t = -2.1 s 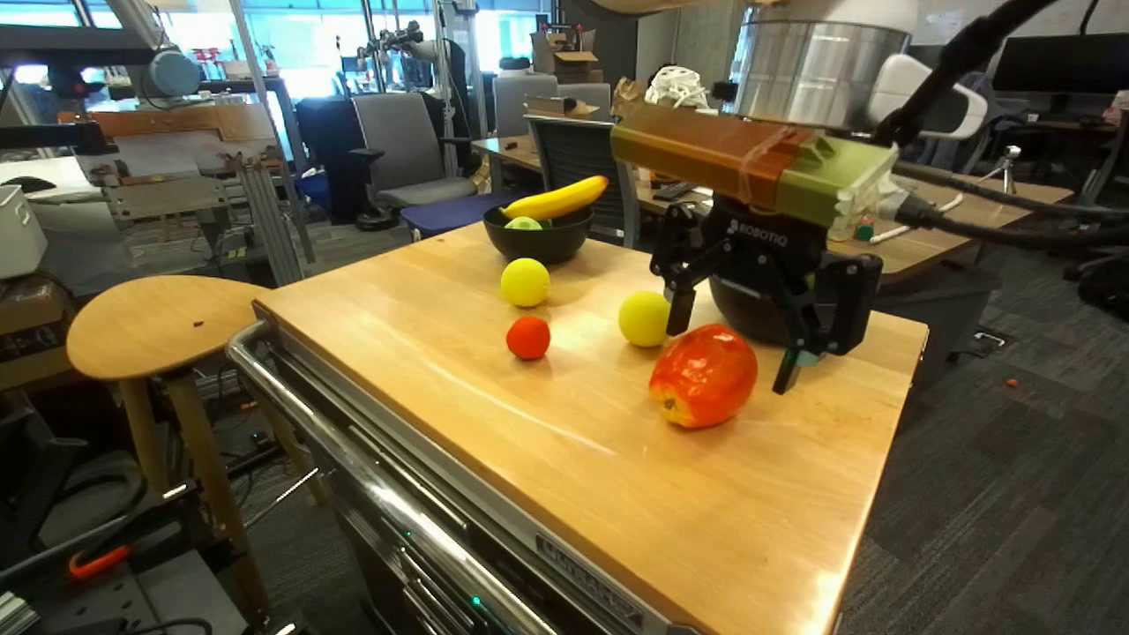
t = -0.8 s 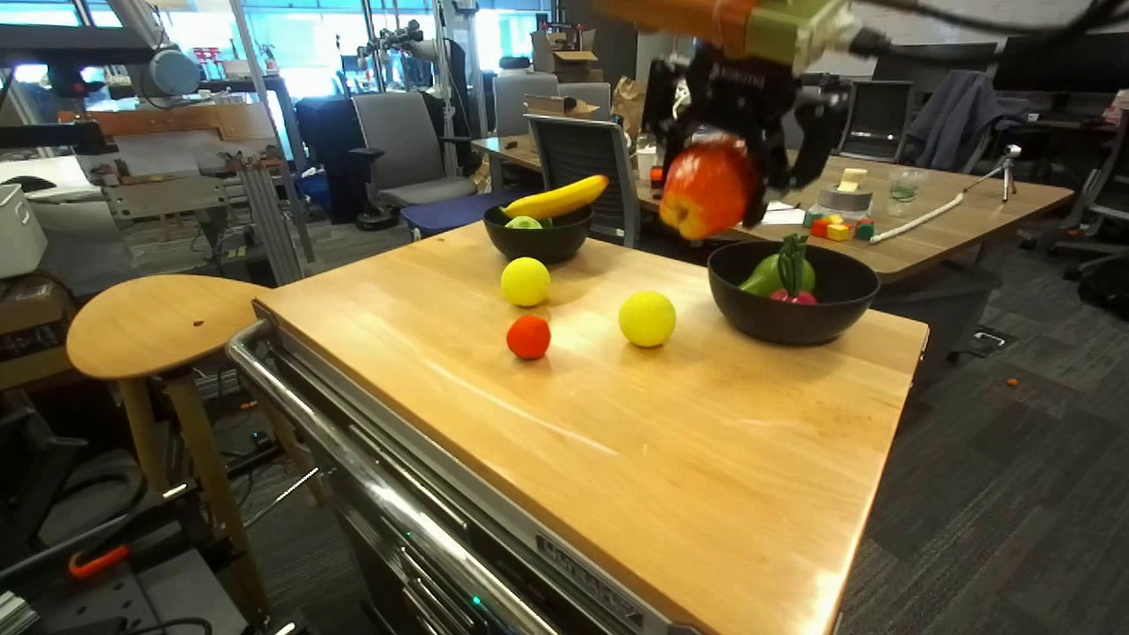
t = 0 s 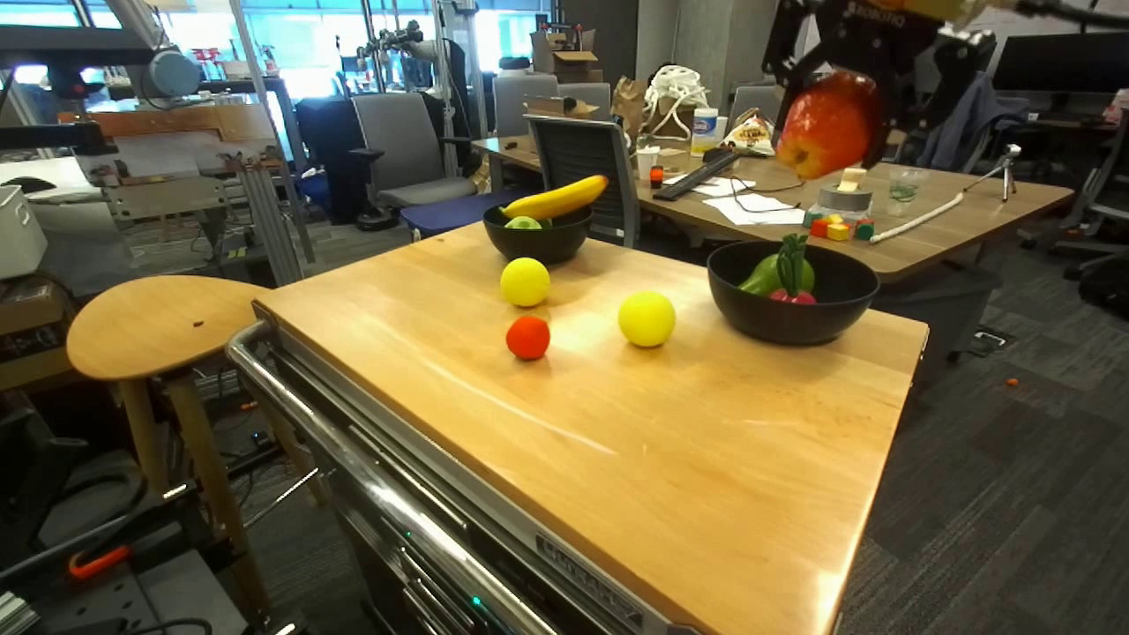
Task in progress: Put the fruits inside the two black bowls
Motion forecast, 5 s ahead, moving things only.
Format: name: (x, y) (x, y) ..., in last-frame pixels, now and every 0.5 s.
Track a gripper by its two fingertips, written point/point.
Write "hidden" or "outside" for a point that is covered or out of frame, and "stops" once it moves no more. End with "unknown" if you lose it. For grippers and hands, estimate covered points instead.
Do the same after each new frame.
red bell pepper: (829, 125) (837, 205) (824, 201) (832, 275) stops
gripper: (868, 165)/(788, 133) (874, 252)/(801, 213) (858, 238)/(787, 206) (870, 263)/(787, 226) (910, 124)/(787, 120) (774, 118)/(668, 100) (833, 144)/(731, 115) (710, 240)/(632, 215) (703, 274)/(626, 247) (696, 327)/(623, 298) (676, 349)/(625, 327)

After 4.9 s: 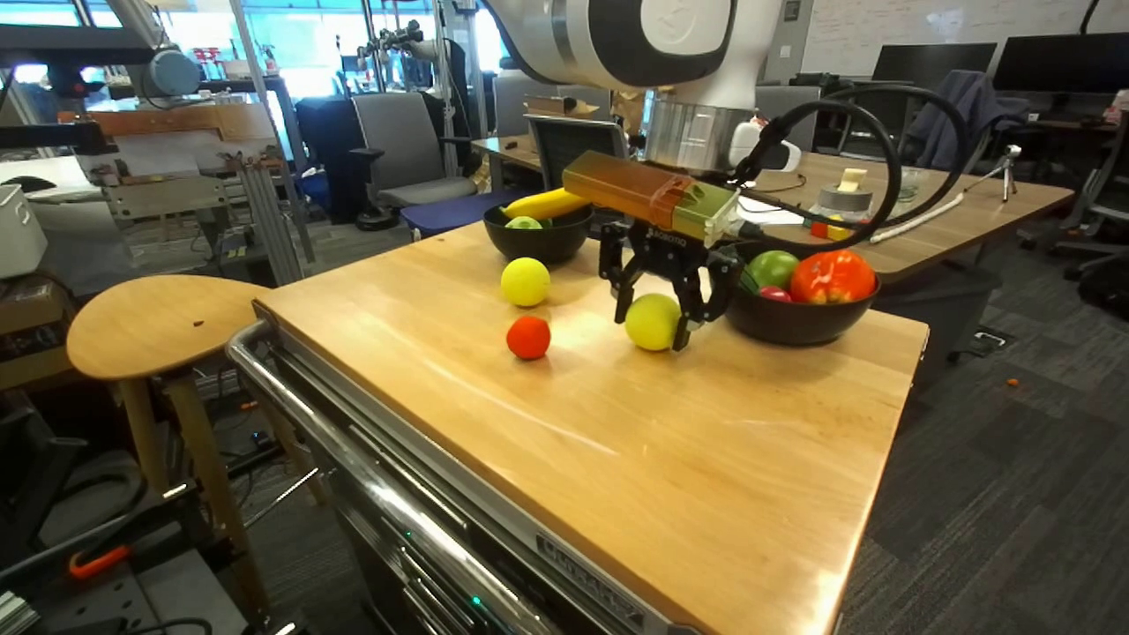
yellow lemon: (653, 321) (664, 286) (725, 165) (758, 188) (768, 223) (756, 244) (744, 265) stops
gripper: (679, 349)/(623, 324) (678, 318)/(639, 303) (758, 162)/(713, 156) (781, 214)/(739, 207) (801, 233)/(742, 222) (792, 153)/(713, 149) (691, 176)/(621, 168) (667, 198)/(598, 182) (612, 256)/(546, 243) (587, 278)/(520, 270) (580, 285)/(513, 280)

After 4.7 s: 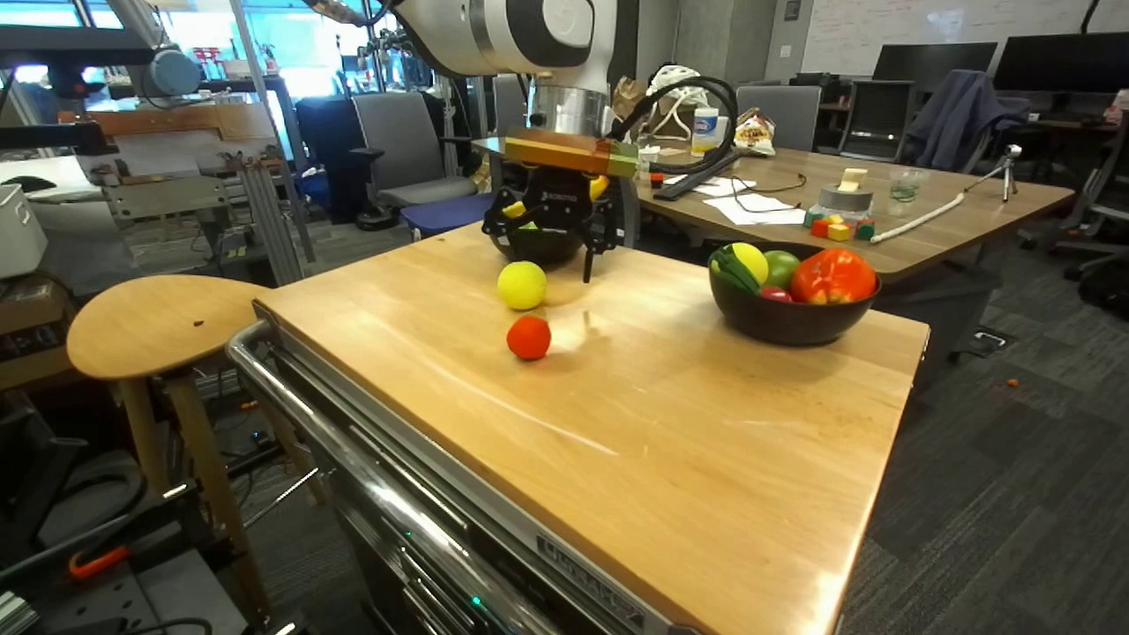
yellow lemon: (520, 286) (520, 286) (519, 286) (518, 286) (518, 284) (527, 272) (535, 267) (538, 263) (540, 255) (540, 230) (538, 187)
gripper: (584, 282)/(517, 276) (575, 281)/(507, 275) (562, 255)/(494, 249) (555, 283)/(487, 275) (534, 306)/(503, 302) (531, 275)/(510, 273) (560, 261)/(500, 259) (567, 263)/(504, 266) (559, 280)/(523, 282) (559, 254)/(545, 256) (549, 185)/(541, 187)

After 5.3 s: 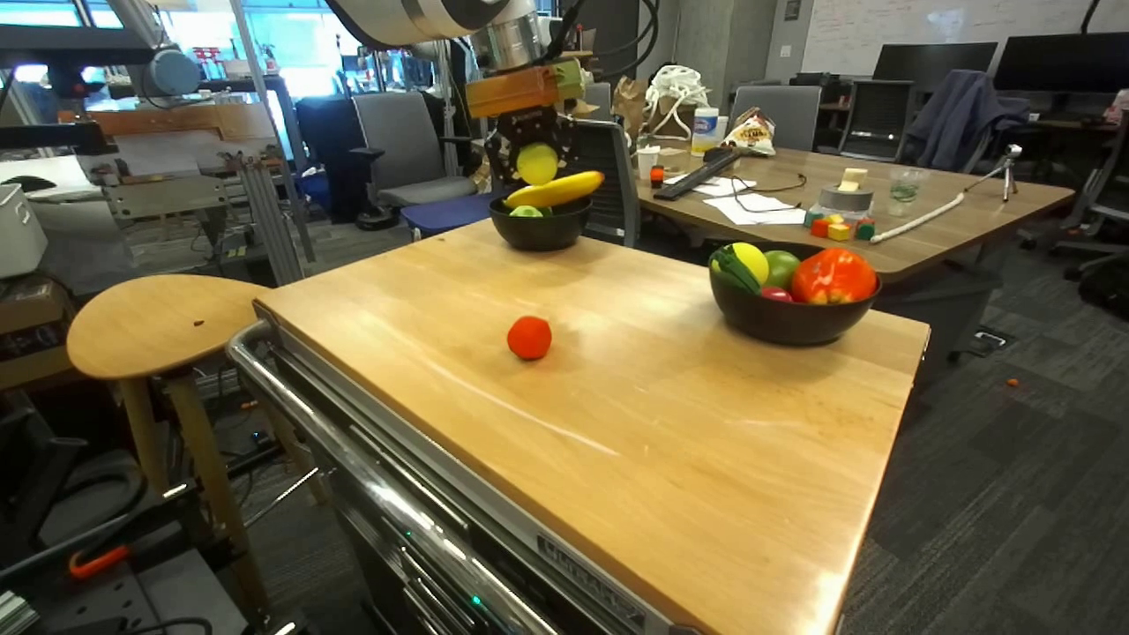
yellow lemon: (536, 164) (546, 186) (553, 198) (570, 204) (571, 206) (550, 230) (549, 231) (549, 231) hidden hidden hidden
gripper: (549, 190)/(541, 192) (553, 210)/(549, 211) (559, 222)/(555, 223) (578, 231)/(574, 232) (585, 231)/(570, 234) (579, 213)/(534, 225) (573, 166)/(516, 185) (631, 134)/(552, 157) (633, 199)/(544, 207) (599, 278)/(514, 285) (588, 332)/(504, 342)

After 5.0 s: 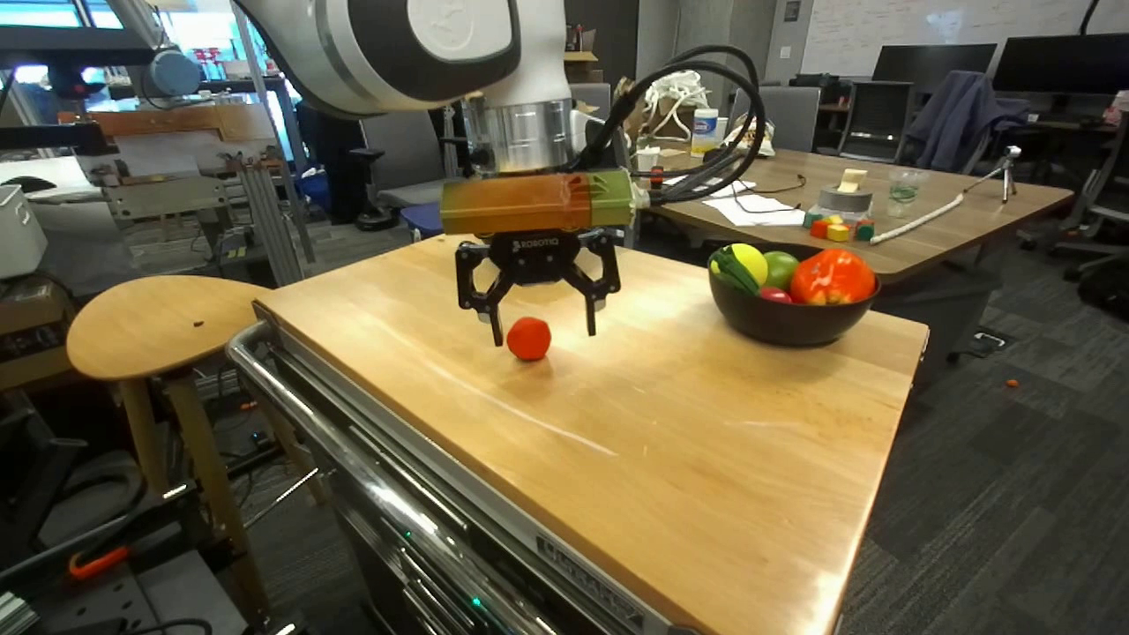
red strawberry: (527, 337) (533, 333) (525, 310) (478, 289) (444, 286) (468, 285) (478, 282) (469, 284) (459, 287) (464, 288) (473, 275)
gripper: (588, 332)/(504, 342) (567, 350)/(515, 359) (540, 327)/(515, 332) (527, 217)/(484, 229) (544, 201)/(475, 211) (536, 212)/(467, 215) (509, 250)/(441, 250) (506, 267)/(442, 273) (505, 281)/(441, 288) (498, 291)/(450, 297) (492, 292)/(457, 297)

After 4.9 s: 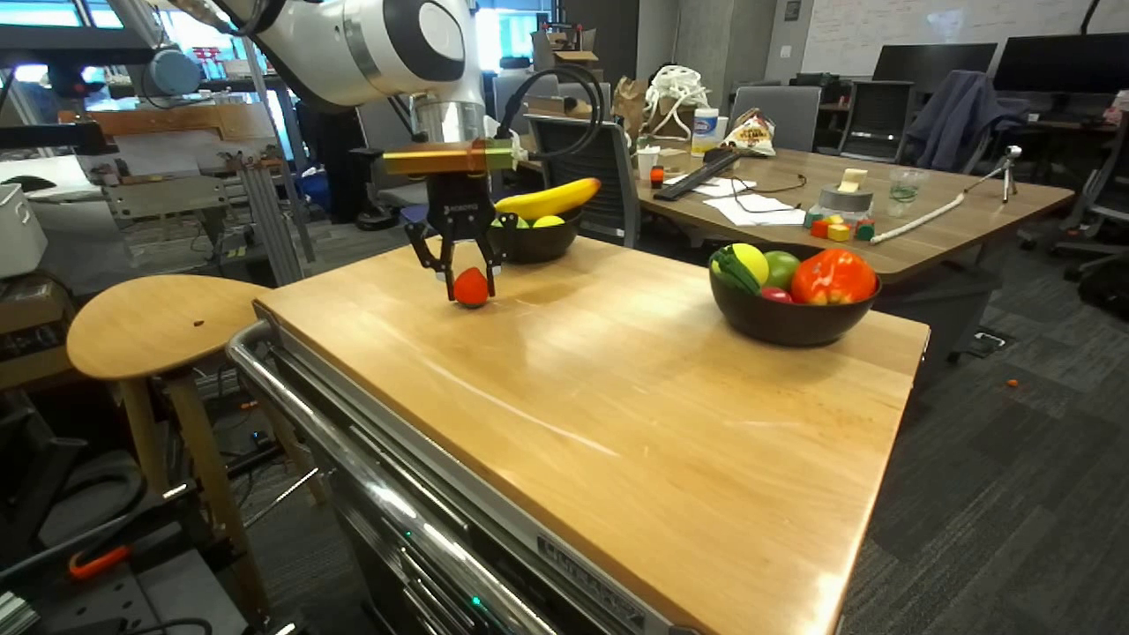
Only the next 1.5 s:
red strawberry: (471, 288) (483, 192) (517, 184) hidden
gripper: (491, 295)/(457, 299) (503, 198)/(471, 207) (537, 160)/(511, 175) (549, 195)/(520, 212)

